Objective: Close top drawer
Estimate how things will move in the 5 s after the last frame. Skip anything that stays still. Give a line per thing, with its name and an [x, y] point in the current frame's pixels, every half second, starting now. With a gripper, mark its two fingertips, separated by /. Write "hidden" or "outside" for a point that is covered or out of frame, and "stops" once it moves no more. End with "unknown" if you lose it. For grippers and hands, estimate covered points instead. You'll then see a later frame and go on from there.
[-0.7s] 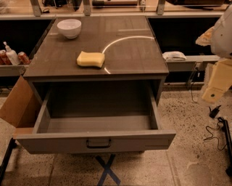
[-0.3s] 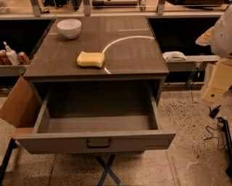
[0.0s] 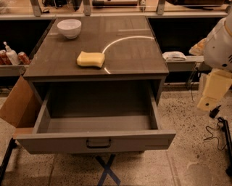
gray top drawer: [99, 116] [99, 116] [99, 116] [99, 116] [99, 116] [99, 116] [99, 116] [99, 116] [99, 115] [99, 110] [99, 107]
robot gripper with yellow fingers: [190, 52]/[199, 113] [163, 82]/[179, 143] [149, 102]/[168, 160] [143, 118]/[160, 170] [136, 133]/[153, 181] [139, 150]/[146, 173] [140, 159]/[143, 167] [138, 153]/[141, 159] [136, 147]/[138, 151] [133, 138]/[135, 143] [133, 134]/[135, 139]

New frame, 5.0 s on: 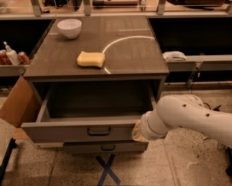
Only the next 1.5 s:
gray top drawer: [99, 107] [99, 99] [100, 91] [100, 86]
robot gripper with yellow fingers: [133, 134]/[135, 139] [132, 124]/[134, 129] [131, 114]/[133, 118] [130, 107]/[132, 111]

